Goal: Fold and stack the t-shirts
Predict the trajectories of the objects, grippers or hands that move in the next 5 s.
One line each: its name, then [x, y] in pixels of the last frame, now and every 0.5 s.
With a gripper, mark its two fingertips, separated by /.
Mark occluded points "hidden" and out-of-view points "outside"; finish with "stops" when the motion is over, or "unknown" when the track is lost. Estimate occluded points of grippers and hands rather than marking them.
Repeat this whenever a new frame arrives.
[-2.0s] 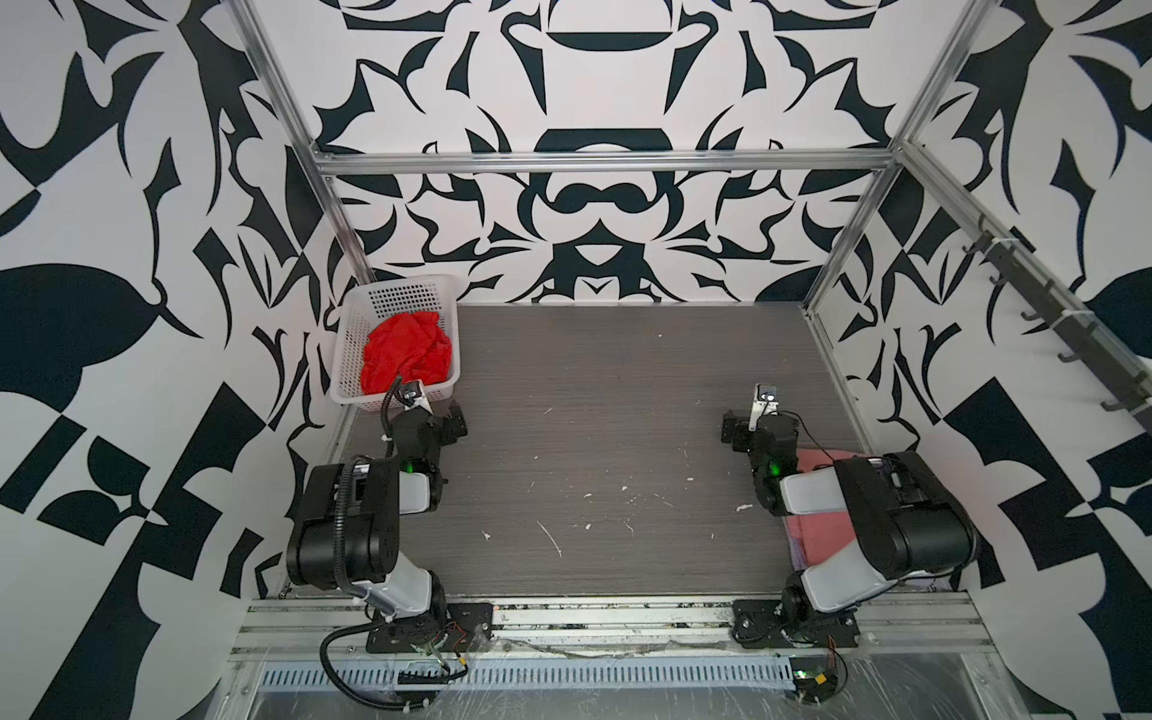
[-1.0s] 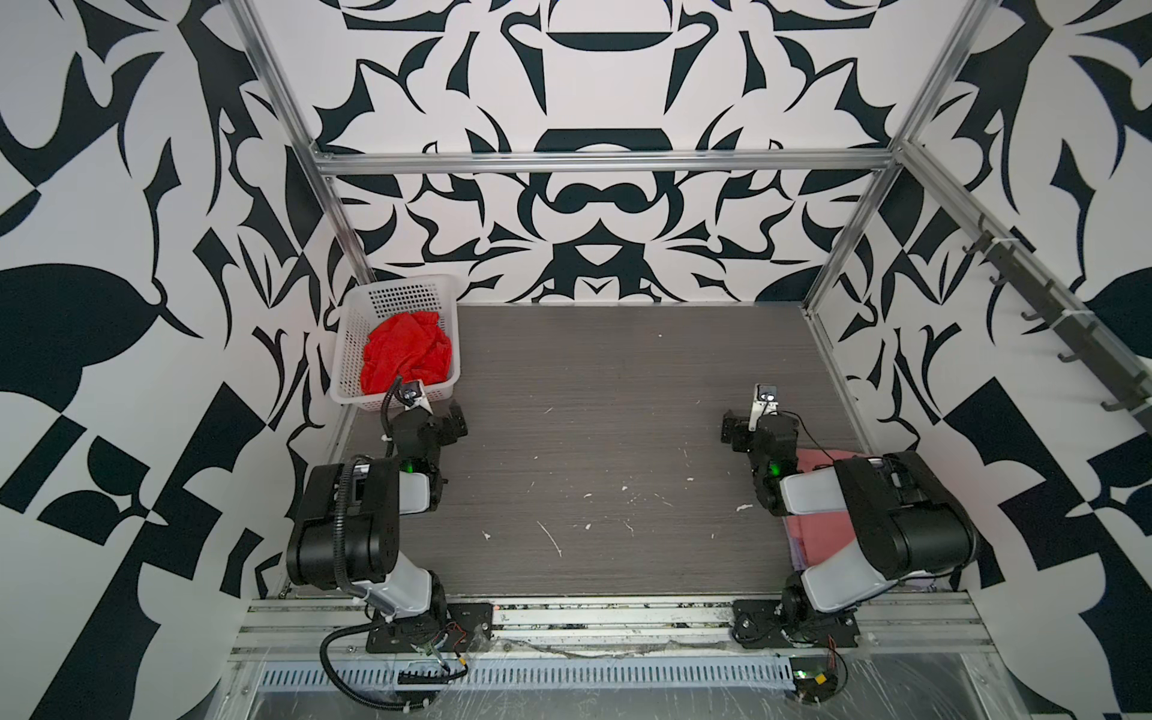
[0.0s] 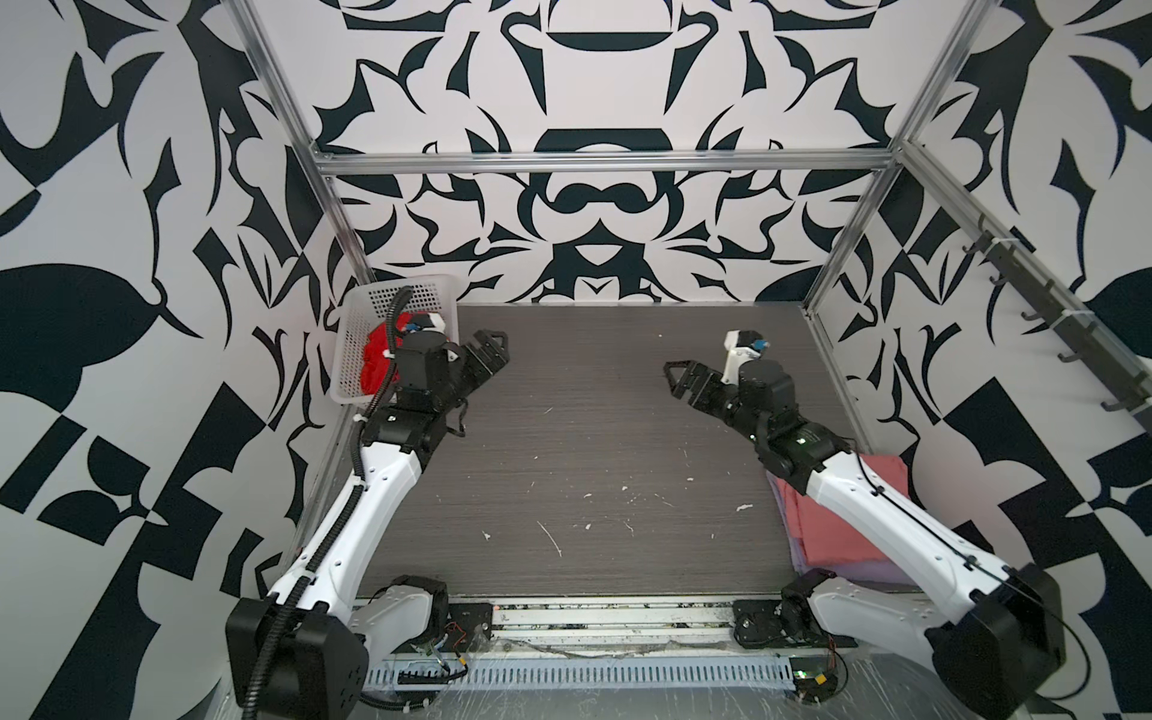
red t-shirt: [405, 353] [405, 353] [405, 353] [405, 353] [406, 345] [410, 305] [461, 340] [515, 381] [562, 416] stops
left gripper: [508, 344]/[499, 333] [533, 342]/[527, 335] [454, 315]/[445, 301] [441, 351]/[430, 339] [423, 348]/[418, 340] [408, 287]/[402, 278] [449, 309]/[442, 298] [494, 337]/[486, 323] [532, 367]/[523, 351] [524, 410]/[516, 394] [528, 455]/[518, 440]
right gripper: [664, 371]/[670, 362] [614, 352]/[619, 345] [626, 346]/[630, 331] [637, 353]/[642, 335] [646, 356]/[652, 338] [648, 361]/[653, 343] [644, 367]/[649, 348] [639, 372]/[643, 353] [631, 382]/[634, 362] [600, 427]/[600, 407] [592, 451]/[592, 431]

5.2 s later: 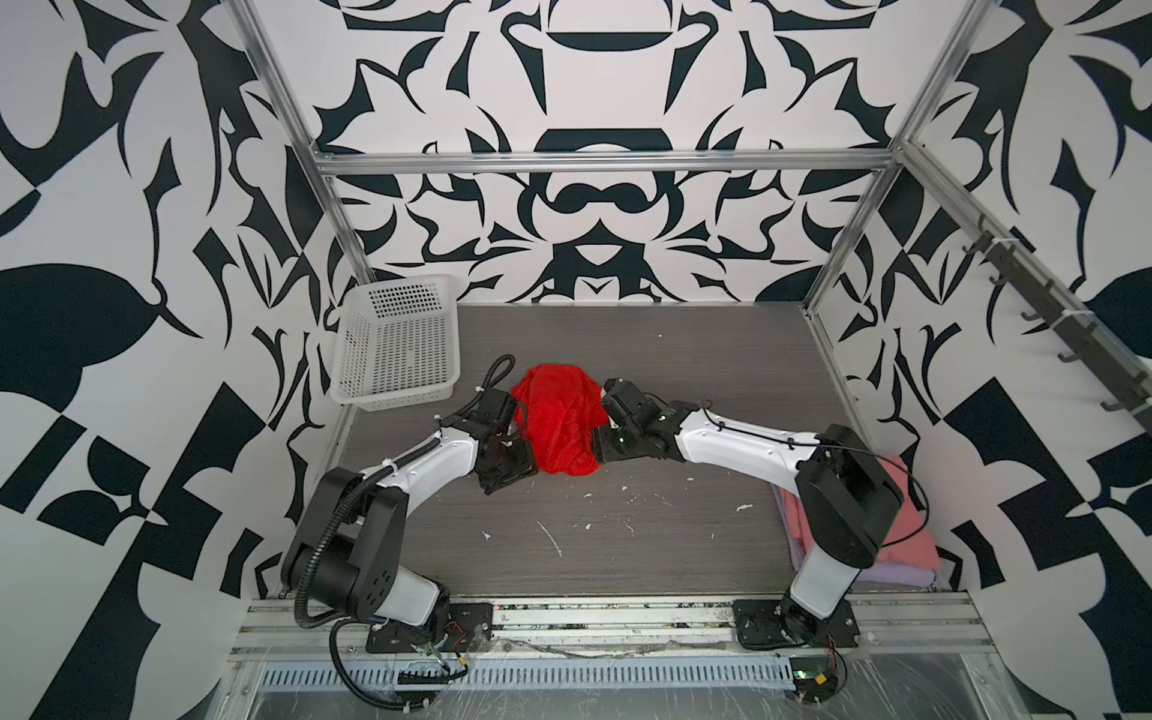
red t-shirt: [562, 416] [565, 416] [565, 416] [562, 414] [557, 409] [557, 373] [594, 348] [629, 320] [665, 299] [625, 358] [570, 432]
left gripper: [533, 473]/[522, 459] [556, 457]/[549, 445] [550, 444]/[544, 435] [531, 428]/[527, 420] [512, 401]/[508, 396] [504, 313]/[500, 308] [502, 263]/[498, 257] [560, 227]/[555, 222] [599, 241]/[595, 235] [527, 360]/[522, 349] [443, 483]/[435, 463]
right gripper: [596, 455]/[596, 436] [596, 459]/[596, 442] [587, 464]/[586, 450] [583, 459]/[580, 448] [592, 438]/[589, 429] [636, 325]/[638, 318] [692, 241]/[696, 234] [731, 160]/[736, 153] [724, 123]/[729, 116] [633, 241]/[636, 232] [538, 386]/[535, 374]

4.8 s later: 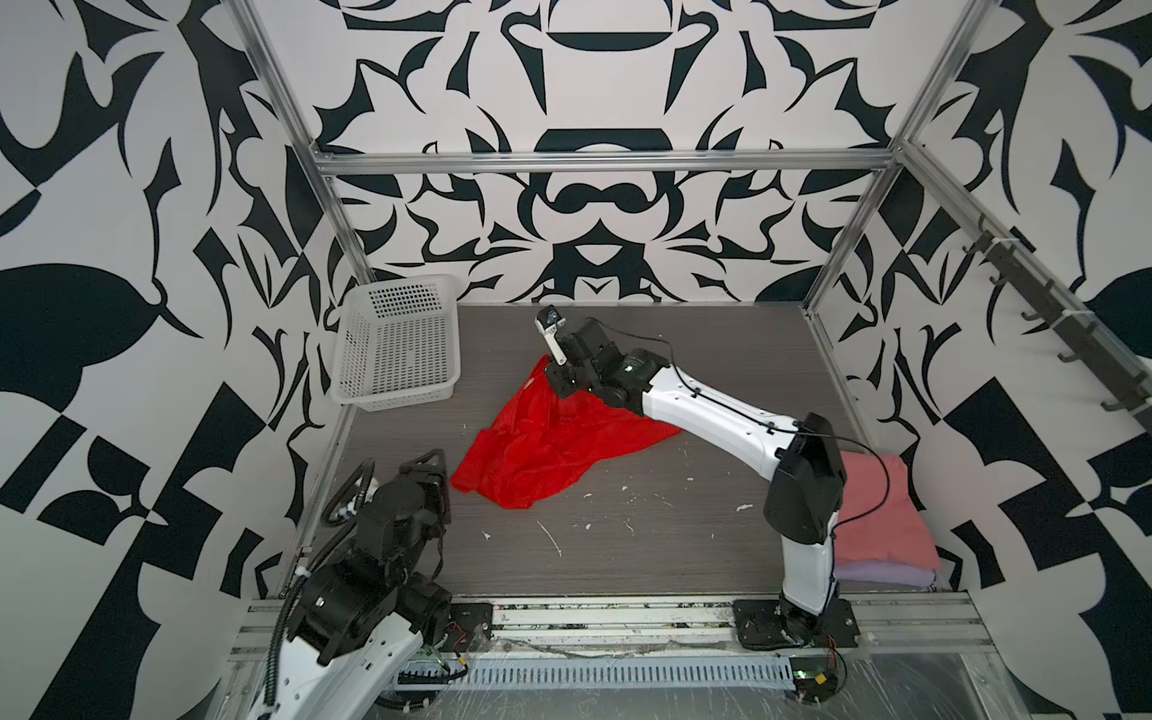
red t-shirt: [569, 432] [572, 432] [572, 432] [572, 432] [572, 432] [572, 432] [572, 432] [574, 433] [586, 426] [600, 416] [603, 396]
left gripper: [446, 472]/[439, 454] [436, 506]/[427, 482] [531, 376]/[522, 360] [582, 356]/[572, 341] [610, 355]/[596, 345] [616, 370]/[600, 366] [607, 374]/[599, 371] [587, 374]/[580, 372] [570, 365]/[564, 363] [554, 353]/[548, 352] [515, 338]/[509, 337]
right gripper: [553, 378]/[551, 367] [508, 401]/[502, 387] [661, 329]/[662, 311] [690, 356]/[695, 338] [705, 377]/[713, 361] [705, 384]/[713, 371] [707, 385]/[713, 378] [701, 384]/[707, 378] [707, 374]/[713, 369] [716, 362]/[722, 357] [736, 356]/[740, 349]

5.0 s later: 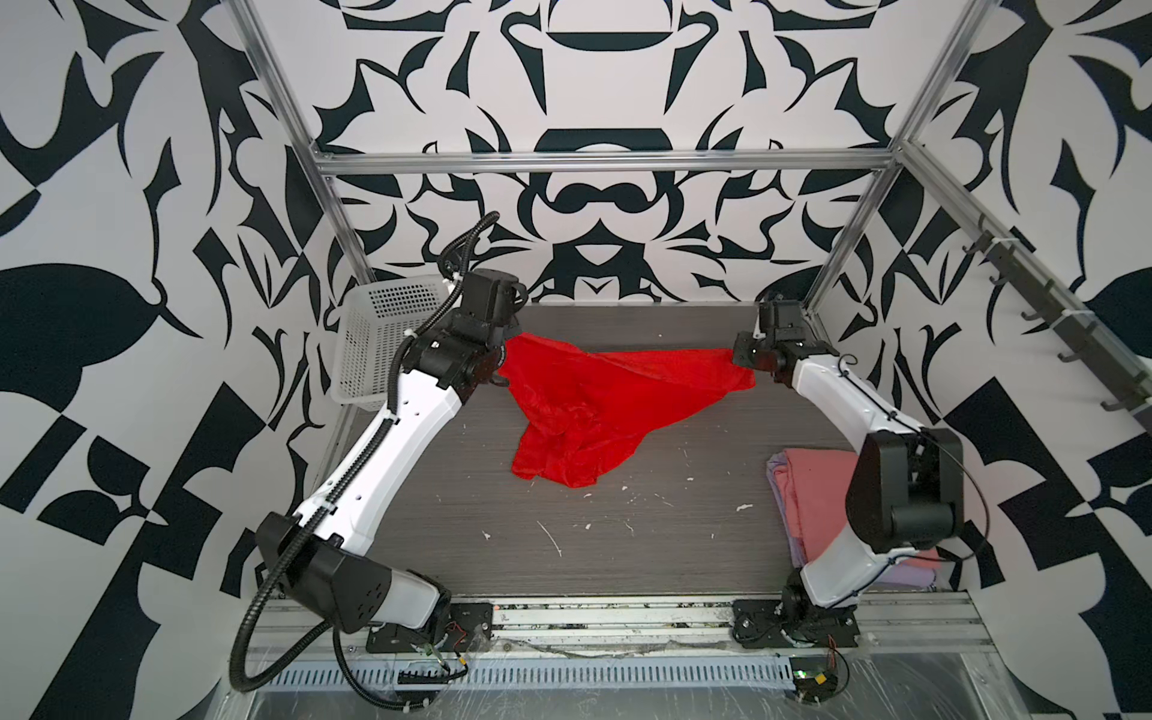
red t-shirt: [603, 396] [621, 420] [621, 421] [621, 421] [621, 421] [617, 419] [607, 398] [623, 348] [583, 364] [607, 420] [638, 453]
left gripper: [515, 338]/[509, 337] [508, 408]/[500, 407] [520, 407]/[509, 407] [520, 407]/[509, 407] [515, 412]/[506, 410] [508, 418]/[500, 416] [493, 328]/[490, 322] [333, 179]/[325, 175] [185, 99]/[174, 93] [420, 138]/[413, 130] [540, 279]/[534, 276]
right gripper: [736, 356]/[740, 349] [725, 414]/[730, 400] [734, 423]/[742, 405] [720, 464]/[727, 450] [718, 454]/[722, 446] [724, 436]/[727, 428] [779, 317]/[785, 310] [905, 194]/[914, 187] [998, 146]/[1010, 139] [841, 201]/[849, 194] [733, 305]/[738, 297]

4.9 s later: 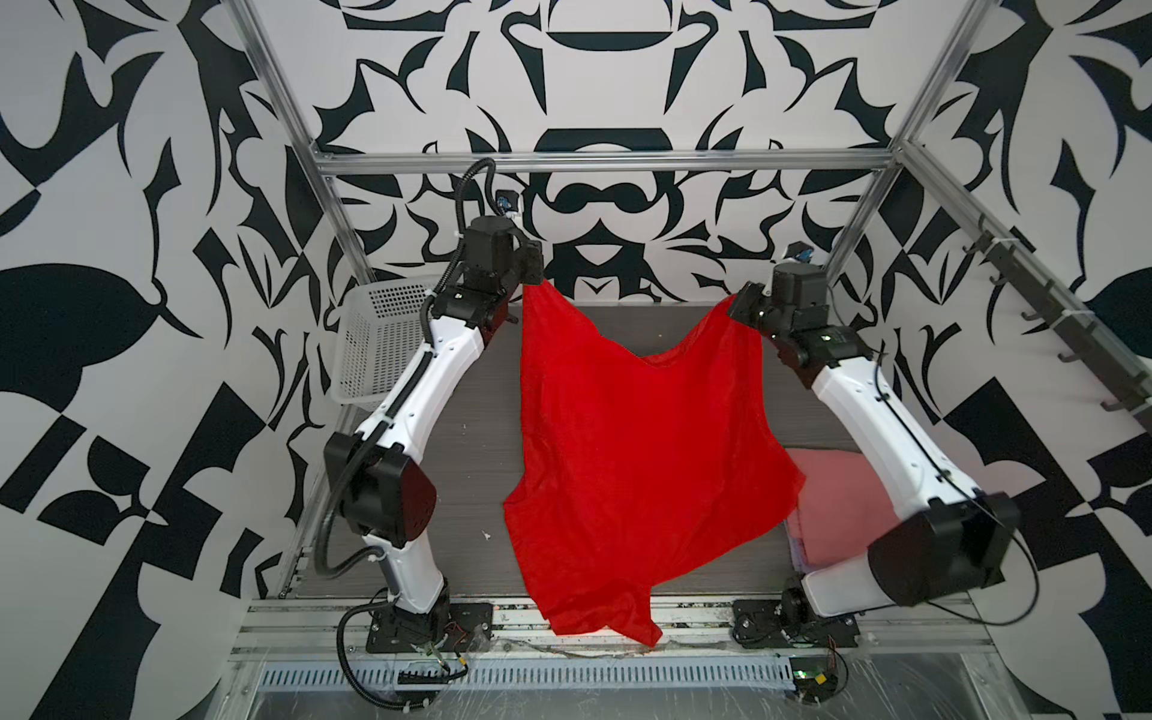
red t-shirt: [641, 459] [623, 414] [589, 276] [571, 343] [584, 391] [594, 437] [596, 434] [596, 441] [595, 448] stops
left gripper: [540, 281]/[535, 277] [538, 266]/[531, 265] [294, 93]/[282, 87] [197, 9]/[185, 8] [430, 108]/[422, 101] [533, 281]/[526, 281] [533, 284]/[526, 282] [512, 324]/[504, 325] [519, 346]/[511, 344] [526, 369]/[518, 364] [522, 380]/[521, 362]
right gripper: [733, 302]/[738, 295] [734, 319]/[740, 311] [896, 198]/[905, 192] [940, 180]/[950, 173] [793, 228]/[801, 221] [711, 310]/[716, 302] [709, 313]/[714, 307] [727, 333]/[732, 327] [725, 353]/[731, 346] [724, 374]/[729, 365] [727, 378]/[732, 362]

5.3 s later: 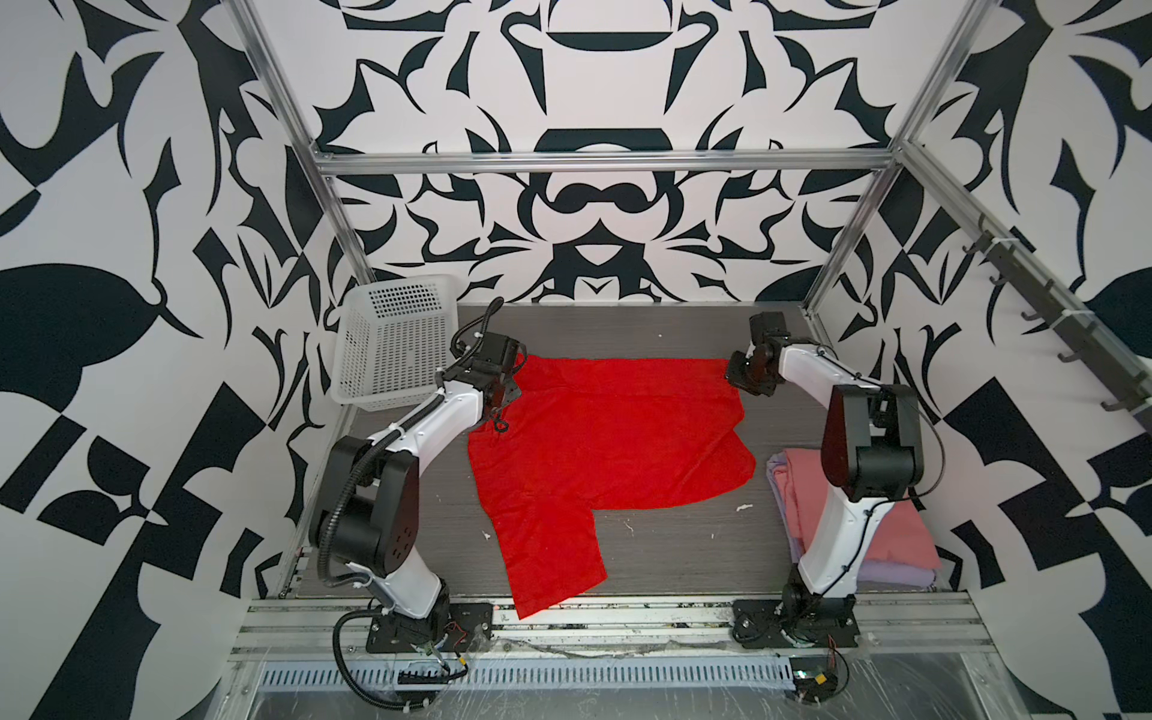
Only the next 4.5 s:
red t-shirt: [594, 455] [594, 455] [594, 455] [594, 455] [593, 455] [589, 443] stops
left gripper: [520, 387]/[522, 362] [520, 394]/[515, 373] [536, 355]/[520, 356] [527, 355]/[513, 356] [517, 358]/[509, 358] [508, 332]/[501, 331] [501, 306]/[493, 301] [500, 328]/[490, 319] [535, 402]/[524, 389] [527, 438]/[516, 426]
right gripper: [729, 380]/[734, 360] [736, 365]/[743, 346] [715, 364]/[724, 349] [706, 364]/[715, 351] [706, 365]/[712, 357] [705, 365]/[710, 358] [708, 365]/[714, 356] [719, 373]/[726, 358] [728, 418]/[735, 401] [720, 474]/[728, 461]

